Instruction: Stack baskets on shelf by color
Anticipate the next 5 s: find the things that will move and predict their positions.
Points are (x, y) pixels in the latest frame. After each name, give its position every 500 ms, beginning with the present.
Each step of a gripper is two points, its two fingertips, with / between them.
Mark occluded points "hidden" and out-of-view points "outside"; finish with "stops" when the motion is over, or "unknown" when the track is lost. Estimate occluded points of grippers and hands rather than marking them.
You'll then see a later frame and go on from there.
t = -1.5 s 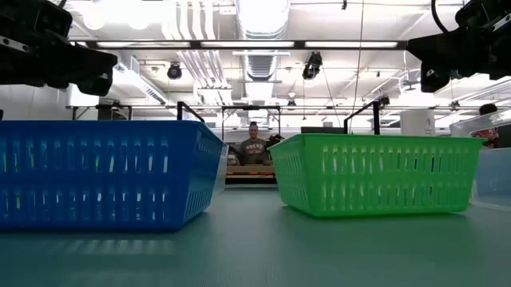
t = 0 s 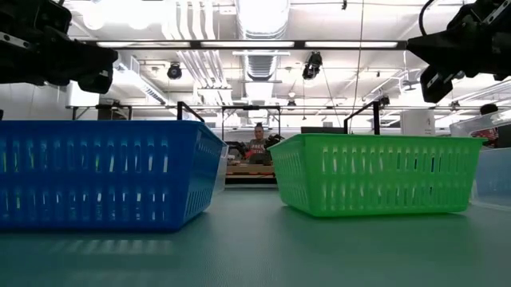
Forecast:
clear plastic bin: (174, 167) (174, 167) (174, 167) (174, 167) (174, 167) (174, 167) (174, 167) (174, 167) (174, 167) (174, 167) (179, 136)
robot's left gripper: (117, 67)/(117, 67) (116, 68)/(116, 68) (120, 49)/(120, 49) (128, 10)/(128, 10) outside outside (213, 1)/(213, 1) (168, 78)/(167, 77) (171, 108)/(160, 104) (181, 139)/(173, 140) (173, 153)/(171, 154)
robot's right gripper: (408, 57)/(408, 57) (408, 24)/(408, 24) (409, 20)/(409, 20) (411, 10)/(411, 10) outside outside (407, 13)/(407, 13) (405, 24)/(405, 24) (404, 41)/(404, 41) (404, 47)/(404, 47) (404, 50)/(404, 50)

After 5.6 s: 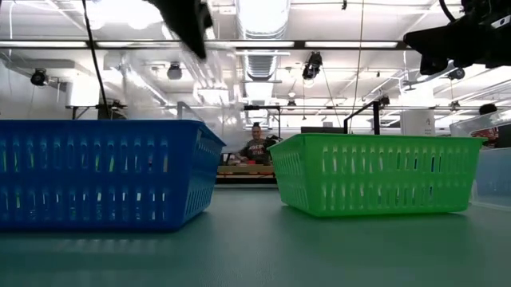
clear plastic bin: (185, 99) (270, 14) (254, 84) (240, 117) (231, 138) (227, 141) (226, 143) (230, 146) (227, 147) (224, 148) (222, 149)
robot's left gripper: (206, 45)/(206, 44) outside (268, 76)/(268, 76) (249, 121)/(249, 121) (234, 120)/(234, 120) (233, 122)/(233, 122) (233, 123)/(232, 123) (241, 111)/(240, 111) (270, 115)/(270, 116) (258, 135)/(258, 135) (263, 115)/(263, 115)

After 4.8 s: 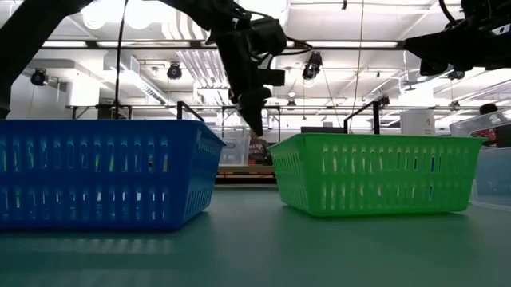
green slotted basket: (375, 174) (375, 174) (375, 174) (375, 174) (375, 174) (375, 174) (375, 174) (375, 174) (367, 173) (314, 117) (279, 45)
robot's left gripper: (257, 132)/(258, 133) (291, 48)/(292, 48) outside outside outside outside outside outside outside outside outside
robot's right gripper: (404, 58)/(404, 58) (404, 59)/(404, 59) (392, 37)/(392, 37) (368, 22)/(365, 22) (390, 40)/(367, 42) (430, 95)/(401, 96) (437, 134)/(409, 134) (440, 159)/(412, 159) (431, 176)/(421, 176) (384, 118)/(383, 118) (297, 13)/(297, 13)

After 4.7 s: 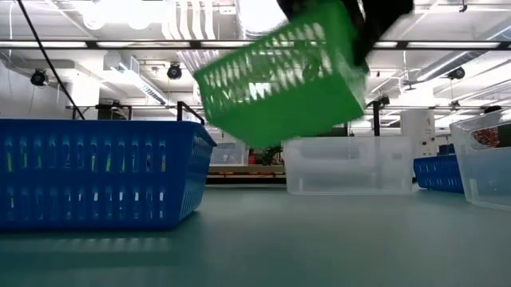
green slotted basket: (284, 80) (275, 22) (290, 95) (285, 138) (276, 151) stops
robot's left gripper: outside outside outside outside outside outside outside outside outside (6, 97)/(7, 97) outside
robot's right gripper: (344, 64)/(344, 64) (289, 19)/(289, 19) (290, 90)/(290, 90) (285, 138)/(285, 138) (277, 148)/(277, 148) (280, 126)/(281, 125) (279, 75)/(279, 77) (251, 43)/(249, 45) (283, 17)/(282, 17) (298, 22)/(296, 23) (300, 28)/(299, 28)

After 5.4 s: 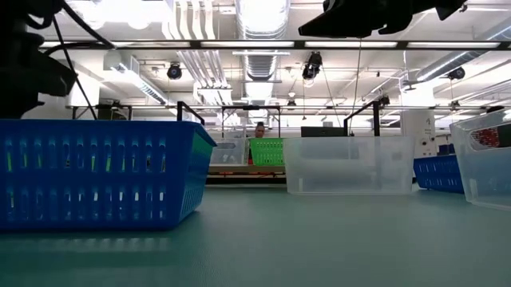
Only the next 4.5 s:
green slotted basket: hidden hidden hidden (34, 148) (106, 86) (152, 53) (168, 48) (184, 42) (186, 35) (225, 44)
robot's left gripper: outside outside outside (14, 130)/(14, 130) (94, 30)/(94, 30) (122, 8)/(122, 8) (132, 10)/(132, 10) (153, 13)/(153, 13) (166, 10)/(159, 5) outside
robot's right gripper: (300, 28)/(299, 28) (301, 29)/(299, 29) (301, 29)/(299, 30) (305, 39)/(303, 39) outside outside outside outside outside (251, 11)/(250, 11)

